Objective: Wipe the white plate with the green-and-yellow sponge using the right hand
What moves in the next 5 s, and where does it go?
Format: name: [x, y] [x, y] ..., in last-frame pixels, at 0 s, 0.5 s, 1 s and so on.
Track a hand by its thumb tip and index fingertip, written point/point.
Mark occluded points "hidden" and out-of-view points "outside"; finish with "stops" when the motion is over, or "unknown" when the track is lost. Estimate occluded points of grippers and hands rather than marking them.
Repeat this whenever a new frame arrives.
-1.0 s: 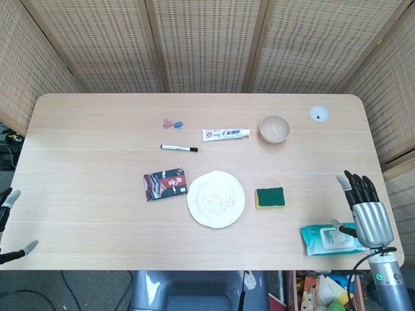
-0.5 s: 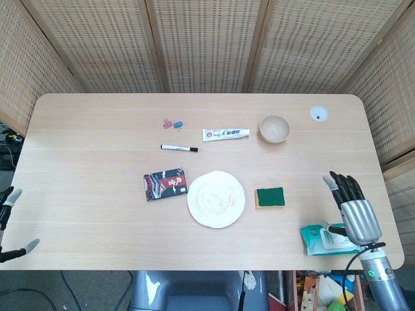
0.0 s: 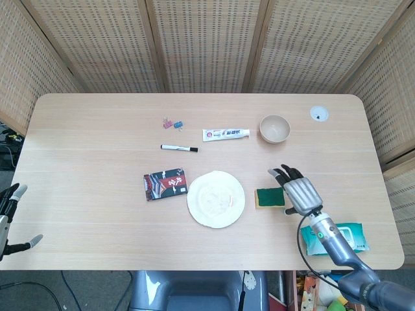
green-and-yellow sponge: [270, 198] [270, 198] [270, 198] [264, 196] [245, 191] [223, 192] [217, 200] [218, 203] [220, 204] [219, 196] [222, 202]
left robot hand: [42, 236]/[27, 186] [38, 231]/[21, 182] stops
right robot hand: [285, 211]/[268, 170] [268, 212]/[252, 181] [268, 212]/[253, 185] [261, 208]/[249, 185] [241, 204]/[231, 181] [217, 204]/[208, 183] [211, 212]/[202, 192] [213, 214]/[203, 195] [215, 215]/[207, 197] [213, 207]/[204, 189] [217, 213]/[209, 196]

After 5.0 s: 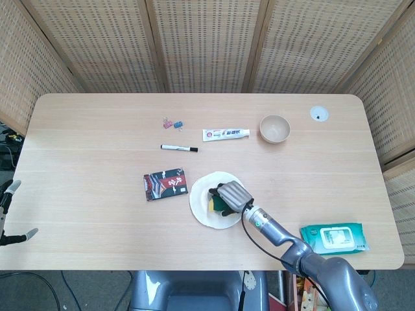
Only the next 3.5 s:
green-and-yellow sponge: [222, 202] [221, 193] [223, 198] [223, 200] [221, 202] [222, 197] [236, 181] [255, 176]
right robot hand: [217, 213]/[209, 196] [216, 204]/[207, 187] [218, 209]/[209, 192] [217, 211]/[208, 193] [216, 213]/[207, 195] [216, 208]/[207, 191] [231, 192]/[222, 174] [253, 189]/[238, 161]

